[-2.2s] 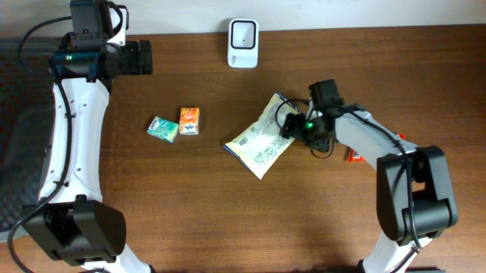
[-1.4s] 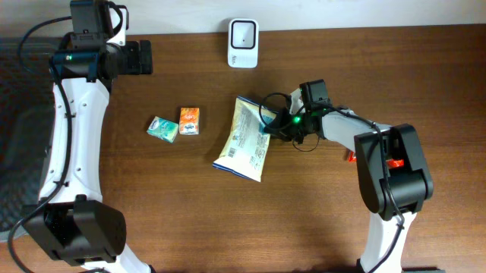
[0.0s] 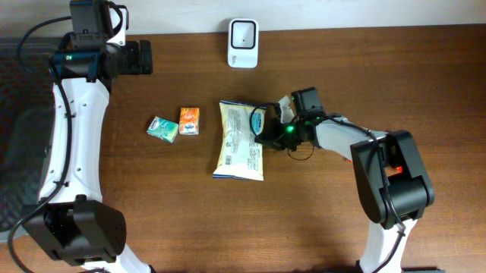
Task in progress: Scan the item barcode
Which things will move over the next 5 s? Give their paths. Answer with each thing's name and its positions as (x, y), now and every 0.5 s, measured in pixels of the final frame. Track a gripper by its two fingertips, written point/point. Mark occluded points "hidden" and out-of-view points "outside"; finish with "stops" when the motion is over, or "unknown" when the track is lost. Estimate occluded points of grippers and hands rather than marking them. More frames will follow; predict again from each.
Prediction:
cream pouch with blue edges: (241, 140) (245, 123) (262, 99) (286, 69) (267, 5) (253, 9) (260, 96) (260, 96) (294, 103) (340, 118) (370, 132)
red snack packet: (378, 149) (378, 149) (378, 149) (378, 149) (378, 149) (378, 149) (378, 149) (378, 149) (378, 149) (393, 158) (416, 173)
robot's right gripper: (257, 140)/(257, 140) (257, 118)/(257, 118) (262, 101)/(262, 101) (292, 64)/(292, 64) (277, 13)/(278, 13) (257, 13)/(257, 13) (257, 18)/(257, 18) (216, 79)/(227, 74) (236, 96)/(264, 95) (297, 107)/(326, 118) (284, 76)/(311, 82)

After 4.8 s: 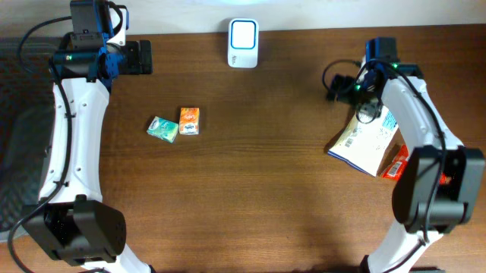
small orange pack: (189, 121) (189, 121) (189, 122) (188, 123) (188, 130) (232, 108) (244, 77) (279, 87) stops
robot's right gripper: (325, 93)/(356, 105) (213, 87)/(234, 87) (193, 109)/(207, 110) (191, 119)/(199, 119) (195, 127)/(195, 127) (238, 104)/(239, 104) (253, 69)/(253, 69) (261, 29)/(266, 28) (275, 66)/(305, 78) (269, 74)/(292, 92) (279, 80)/(293, 93)

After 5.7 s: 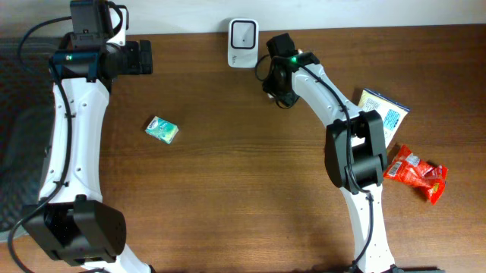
small orange pack: (279, 87) (275, 85) (271, 83) (272, 83) (271, 83) (270, 72) (273, 56) (255, 45) (242, 39) hidden hidden
robot's right gripper: (272, 89)/(284, 97) (273, 102)/(295, 100) (272, 78)/(286, 85) (274, 80)/(282, 85) (276, 82)/(279, 83) (268, 79)/(268, 79) (278, 55)/(278, 56) (269, 50)/(269, 50) (250, 5)/(250, 4) (251, 26)/(251, 26) (249, 23)/(250, 23)

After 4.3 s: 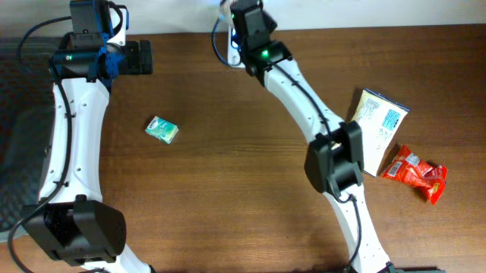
small orange pack: hidden hidden hidden (287, 67) (338, 127) (330, 132) stops
small teal pack: (162, 130) (162, 130) (162, 130) (162, 130) (162, 130) (162, 130) (162, 130) (167, 131) (193, 117) (242, 66) (248, 42)
robot's right gripper: (252, 19)/(253, 19) (250, 25)/(250, 25) (246, 31)/(246, 31) (319, 67)/(319, 67) (339, 120)/(354, 123) (231, 55)/(257, 54) (163, 126)/(179, 111) (167, 130)/(172, 126) (209, 108)/(210, 108) (260, 63)/(260, 63) (245, 30)/(245, 30)

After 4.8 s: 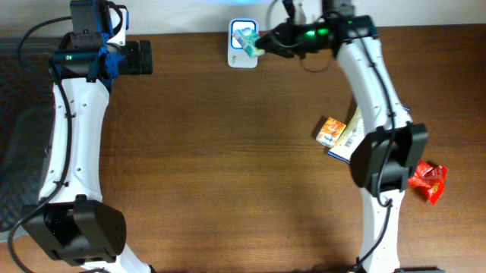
small teal pack: (248, 42) hidden hidden hidden hidden hidden (337, 171) stops
robot's right gripper: (256, 44)/(257, 44) (241, 13)/(241, 13) (256, 23)/(256, 23) (254, 27)/(254, 26) (276, 35)/(276, 35) (333, 108)/(333, 108) (334, 109)/(374, 120) (408, 97)/(462, 123) (472, 124)/outside (380, 154)/(427, 160) (358, 163)/(399, 165)

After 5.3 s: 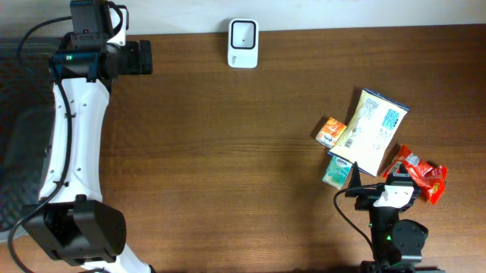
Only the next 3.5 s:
robot's left gripper: (104, 54)/(146, 54) (101, 54)/(143, 54) (107, 88)/(151, 97) (122, 167)/(164, 173) (118, 170)/(161, 175) stops

